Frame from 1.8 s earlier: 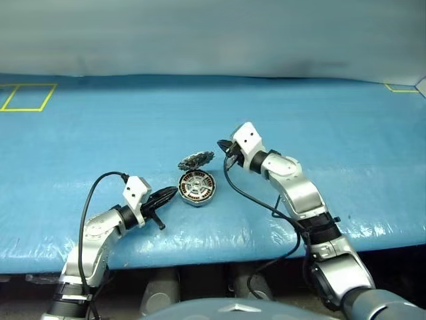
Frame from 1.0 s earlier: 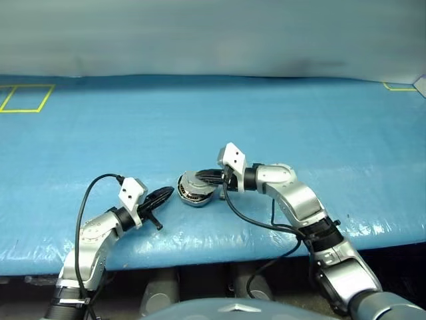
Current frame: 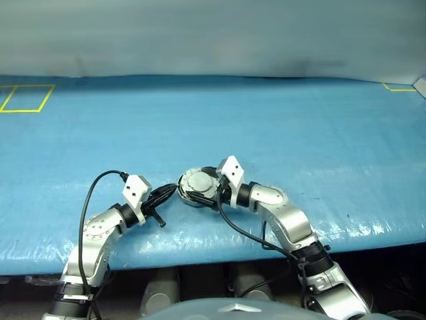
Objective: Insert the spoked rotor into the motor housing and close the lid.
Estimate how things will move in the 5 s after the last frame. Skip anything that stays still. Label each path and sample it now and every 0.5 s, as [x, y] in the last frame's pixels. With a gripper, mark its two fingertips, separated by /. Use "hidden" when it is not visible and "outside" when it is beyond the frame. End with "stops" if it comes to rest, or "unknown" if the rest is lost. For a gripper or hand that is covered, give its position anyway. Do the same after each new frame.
right gripper: [187, 193]/[202, 169] [190, 189]/[202, 170] [185, 188]/[198, 170] [179, 188]/[195, 171] [178, 187]/[194, 171] [178, 186]/[195, 171] [178, 188]/[193, 172] [177, 190]/[192, 173] [176, 190]/[192, 174] [177, 190]/[193, 174] [178, 191]/[196, 173]

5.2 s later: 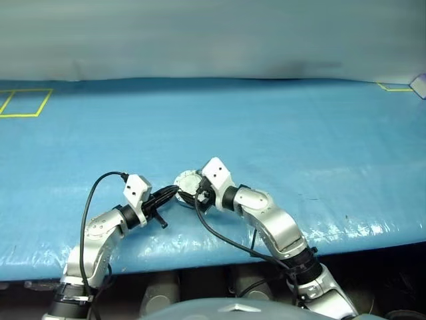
round silver motor housing with lid: [192, 189] [192, 189] [192, 189] [192, 188] [190, 187] [204, 168] [199, 135] [181, 151] [168, 163] [158, 171] [108, 157]
left gripper: [179, 187]/[177, 190] [179, 187]/[177, 190] [179, 187]/[177, 190] [178, 186]/[176, 190] [176, 185]/[174, 189] [170, 175]/[169, 178] [178, 163]/[177, 170] [176, 149]/[174, 163] [172, 147]/[170, 163] [162, 158]/[161, 173] [107, 143]/[109, 158]
right gripper: [178, 192]/[198, 173] [204, 171]/[224, 168] [203, 184]/[209, 191] [202, 186]/[207, 193] [202, 184]/[206, 191] [217, 165]/[219, 172] [216, 135]/[218, 143] [198, 150]/[201, 159] [191, 155]/[195, 164] [195, 146]/[200, 157] [198, 148]/[202, 158]

